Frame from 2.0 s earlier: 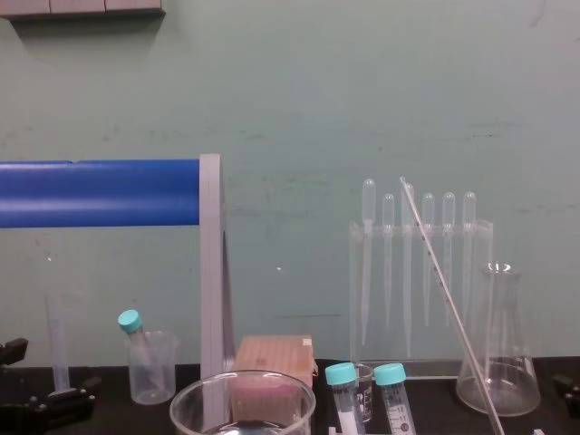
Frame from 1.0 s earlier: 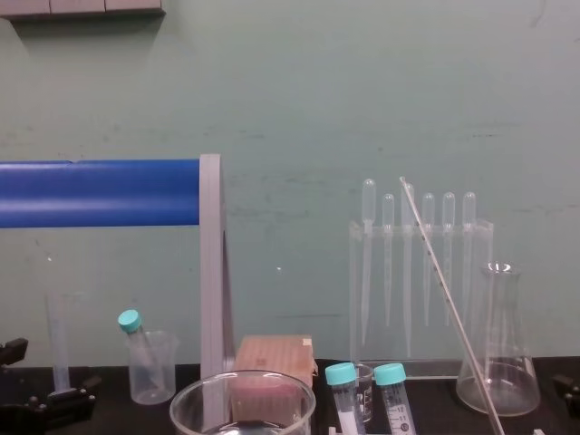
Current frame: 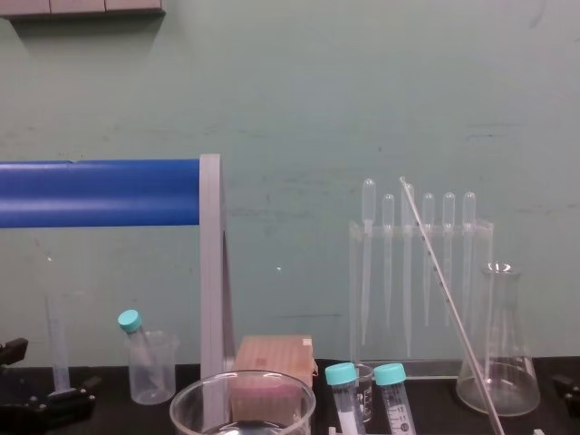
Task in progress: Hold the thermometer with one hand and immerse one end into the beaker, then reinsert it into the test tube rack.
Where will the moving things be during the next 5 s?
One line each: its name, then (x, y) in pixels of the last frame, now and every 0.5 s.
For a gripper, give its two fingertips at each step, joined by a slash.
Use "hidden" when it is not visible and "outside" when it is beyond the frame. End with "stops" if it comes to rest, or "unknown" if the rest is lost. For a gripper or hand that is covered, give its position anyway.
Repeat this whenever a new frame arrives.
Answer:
right gripper: (556, 382)/(578, 355) (556, 382)/(578, 355) (574, 334)/(578, 313) (549, 192)/(578, 192) (457, 191)/(509, 193) (405, 221)/(465, 221) (394, 246)/(454, 243) (392, 253)/(451, 250) (392, 259)/(448, 256) (401, 259)/(439, 256) (413, 259)/(431, 257)

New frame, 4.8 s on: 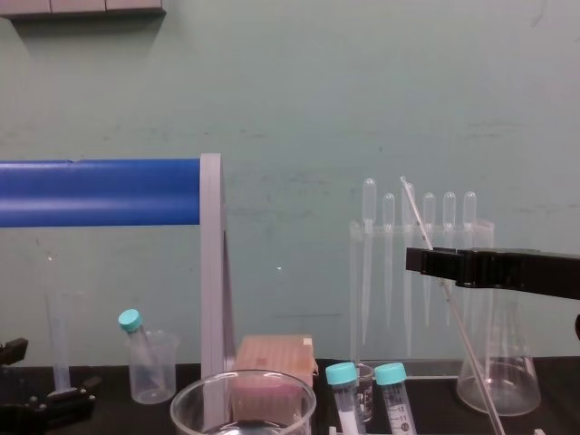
glass thermometer: (469, 351) (471, 351) (472, 350) (478, 238) (434, 107) (335, 76) (261, 148) (232, 219) (225, 264) (225, 279) (226, 279)
right gripper: (408, 259)/(434, 256) (420, 259)/(426, 257) (421, 258)/(427, 256) (443, 140)/(449, 141) outside outside (217, 62)/(224, 64) (207, 112)/(214, 113) (196, 167)/(202, 167) (194, 183)/(200, 182) (195, 183)/(201, 182)

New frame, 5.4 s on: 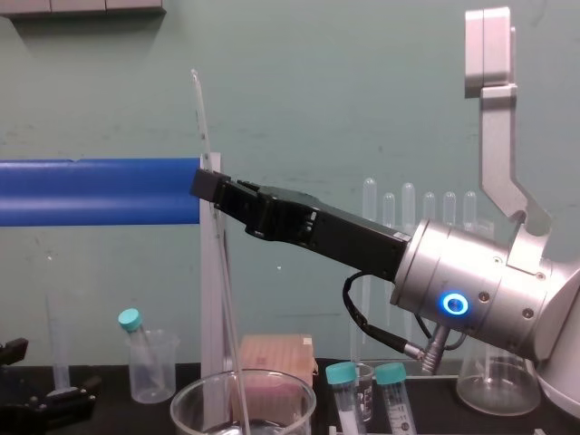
right gripper: (195, 181)/(201, 180) (195, 181)/(201, 180) (195, 181)/(201, 180) (195, 181)/(201, 180) (195, 181)/(201, 180) (195, 181)/(201, 180) (195, 181)/(201, 180) (195, 181)/(201, 180) (195, 181)/(201, 180) (195, 181)/(201, 180) (192, 170)/(199, 169)

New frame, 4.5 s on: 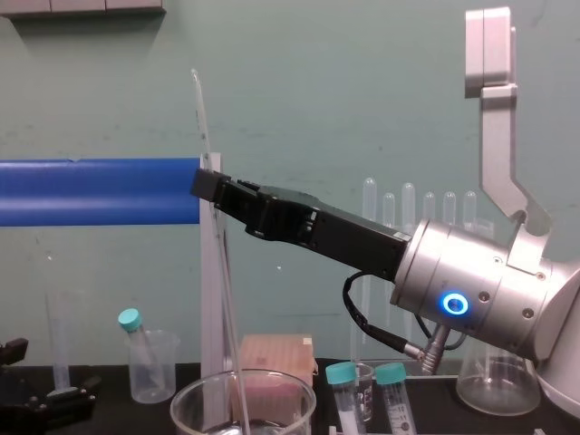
glass thermometer: (226, 278) (223, 267) (220, 256) (242, 238) (362, 193) (483, 148) (498, 221) (500, 260) (491, 303) (486, 324) (487, 328)
right gripper: (195, 181)/(201, 180) (192, 170)/(199, 169) (190, 159)/(196, 158) (213, 138)/(219, 138) (339, 79)/(345, 81) (465, 21)/(471, 24) (477, 116)/(483, 118) (474, 162)/(480, 163) (464, 207)/(470, 207) (458, 226)/(465, 225) (453, 229)/(466, 229)

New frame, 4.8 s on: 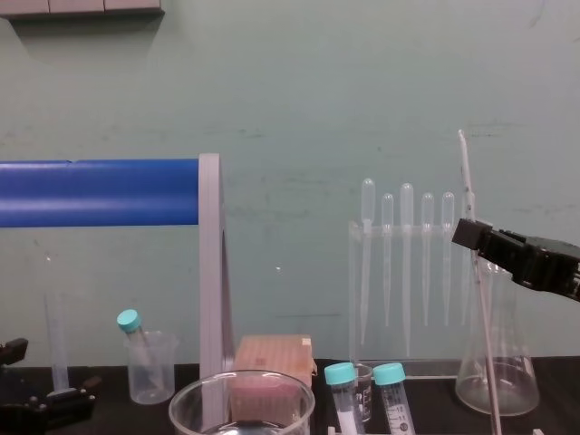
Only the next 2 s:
glass thermometer: (486, 328) (489, 328) (492, 328) (474, 346) (472, 351)
right gripper: (457, 230)/(463, 229) (448, 228)/(470, 228) (440, 226)/(476, 226) (434, 226)/(478, 226) (443, 223)/(492, 221)

